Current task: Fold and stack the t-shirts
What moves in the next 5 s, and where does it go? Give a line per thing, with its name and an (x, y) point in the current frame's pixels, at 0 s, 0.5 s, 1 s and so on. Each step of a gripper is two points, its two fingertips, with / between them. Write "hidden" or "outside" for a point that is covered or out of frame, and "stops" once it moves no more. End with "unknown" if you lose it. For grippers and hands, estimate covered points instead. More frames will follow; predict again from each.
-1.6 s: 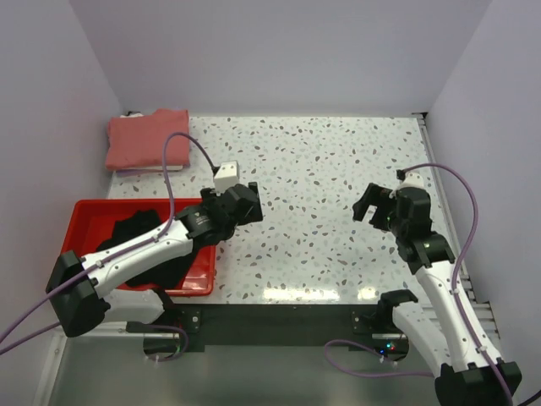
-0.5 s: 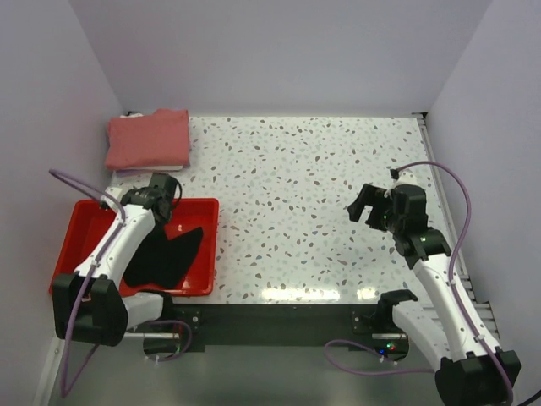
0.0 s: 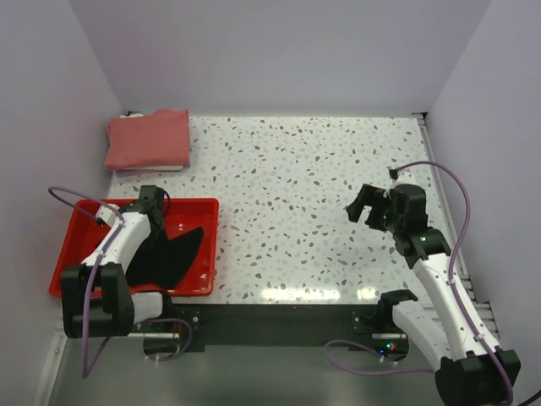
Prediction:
black t-shirt: (154, 249) (157, 244) (162, 226) (196, 189) (265, 183) (303, 207) (304, 211) (304, 211) (304, 211) (306, 209) (303, 206)
robot's left gripper: (134, 261)/(146, 235) (141, 243)/(141, 243) (138, 216)/(138, 216) (177, 165)/(177, 165) (275, 169)/(276, 169) (305, 197)/(309, 199) (295, 199)/(321, 214) (306, 251)/(330, 265) (309, 247)/(329, 254) (309, 246)/(309, 246) (245, 211)/(245, 211)

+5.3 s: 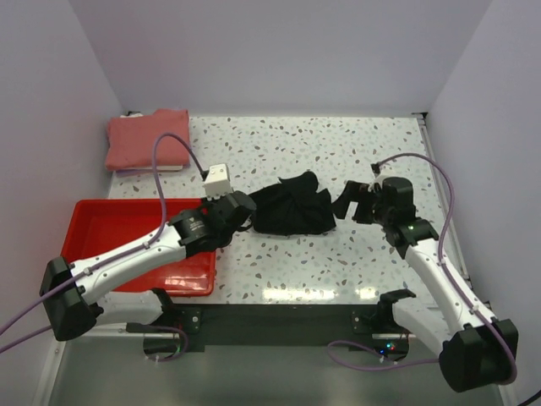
black t-shirt: (292, 207) (292, 207) (292, 207) (292, 207) (294, 200) (332, 168) (357, 179) (357, 188) (341, 202) (334, 203) (329, 206)
robot's left gripper: (231, 208)/(231, 208) (230, 211)/(230, 211) (227, 212)/(227, 212) (225, 211)/(225, 211) (213, 195)/(213, 195) (183, 132)/(183, 132) (156, 120)/(156, 120) (154, 106)/(154, 106) (224, 162)/(224, 162) (210, 181)/(210, 181) (204, 189)/(204, 189)
robot's right gripper: (330, 206)/(355, 208) (288, 196)/(314, 189) (300, 204)/(323, 196) (313, 205)/(315, 205) (345, 188)/(347, 188) (415, 141)/(419, 142) (480, 133)/(483, 133) (489, 129)/(492, 129) (345, 134)/(347, 134) (313, 145)/(340, 140) (351, 220)/(381, 229)

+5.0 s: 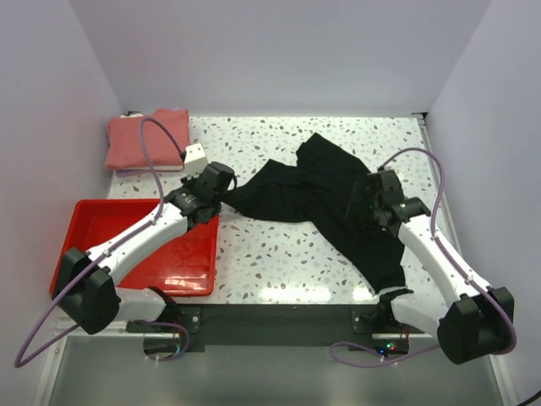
black t-shirt: (329, 206) (329, 206) (329, 206) (329, 206) (329, 206) (329, 206) (329, 206) (324, 206) (323, 207) (319, 207) (316, 207)
robot's left gripper: (203, 189)/(203, 189) (209, 195)/(213, 194) (212, 176)/(243, 171) (256, 160)/(284, 159) (271, 175)/(289, 175) (276, 179)/(287, 178) (284, 180)/(284, 180) (270, 177)/(270, 177) (241, 200)/(241, 200) (237, 206)/(237, 206) (234, 205)/(234, 205)
robot's right gripper: (351, 215)/(380, 223) (348, 240)/(377, 249) (353, 231)/(382, 239) (358, 225)/(388, 233) (356, 225)/(386, 232) (356, 224)/(386, 231) (356, 224)/(386, 231) (357, 223)/(387, 231) (359, 228)/(389, 237) (367, 240)/(395, 255) (352, 240)/(378, 251)

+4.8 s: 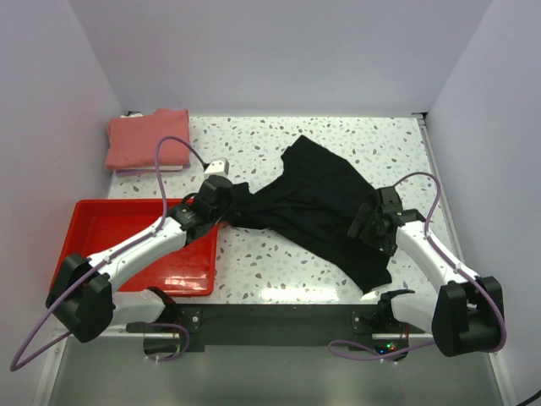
black t-shirt: (316, 207) (315, 208) (315, 209) (314, 209) (314, 209) (314, 209) (314, 209) (310, 196) (309, 169) (340, 167) (345, 182)
robot's left gripper: (235, 206)/(235, 206) (232, 206)/(232, 206) (232, 206)/(232, 206) (232, 206)/(232, 206) (232, 206)/(232, 206) (232, 206)/(232, 206) (232, 206)/(232, 206) (232, 201)/(232, 201) (232, 117)/(232, 117) (186, 75)/(186, 75) (231, 81)/(231, 81)
robot's right gripper: (351, 237)/(377, 250) (353, 253)/(379, 268) (350, 263)/(373, 279) (354, 268)/(359, 271) (355, 266)/(363, 271) (354, 274)/(365, 280) (357, 277)/(357, 278) (366, 239)/(366, 239) (427, 149)/(427, 149) outside (526, 51)/(526, 52)

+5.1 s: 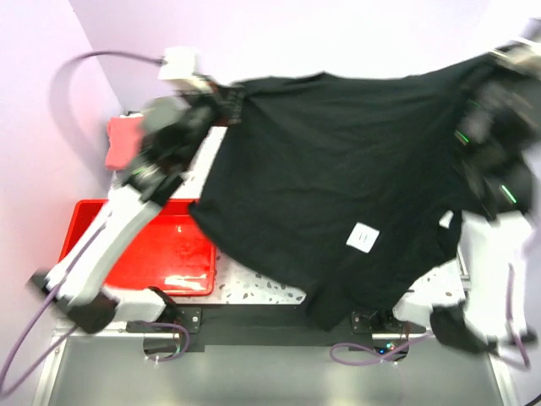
black t-shirt: (342, 186) (302, 193) (299, 191) (298, 189) (302, 189) (317, 189) (327, 189) stops
robot's left gripper: (244, 88)/(244, 88) (250, 154)/(277, 154) (243, 164)/(272, 163) (253, 185)/(280, 185) (265, 191)/(291, 193) (297, 186)/(322, 190) (282, 187)/(309, 194) (261, 188)/(282, 193) (261, 198)/(278, 202) (267, 203)/(267, 203) (254, 209)/(254, 209)
robot's right gripper: (498, 49)/(499, 49) (382, 116)/(413, 118) (352, 157)/(383, 163) (322, 208)/(349, 212) (338, 208)/(365, 214) (375, 202)/(400, 215) (373, 184)/(399, 196) (367, 199)/(395, 210) (367, 200)/(394, 211) (366, 202)/(393, 214) (365, 206)/(391, 217)

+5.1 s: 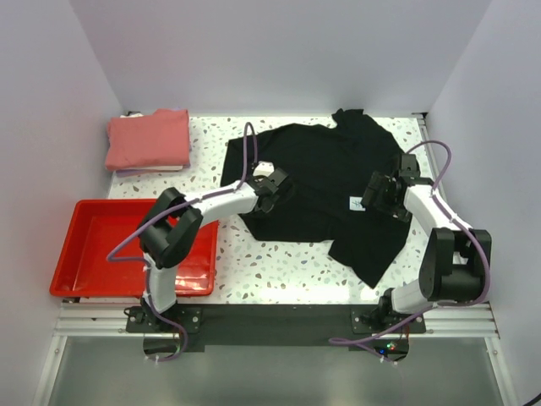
robot's left gripper: (250, 211)/(250, 211) (238, 215)/(238, 215) (231, 220)/(231, 220) (228, 224)/(228, 224) (233, 231)/(245, 231) (246, 204)/(276, 205) (253, 203)/(280, 202) (251, 206)/(278, 205) (248, 205)/(275, 204) (249, 203)/(275, 203) (245, 155)/(271, 152)
robot's right gripper: (364, 206)/(391, 217) (362, 212)/(389, 223) (365, 214)/(391, 225) (375, 212)/(400, 225) (377, 211)/(402, 224) (378, 202)/(404, 215) (344, 205)/(372, 211) (329, 234)/(355, 240) (336, 249)/(362, 260) (337, 230)/(364, 239) (336, 208)/(363, 215)

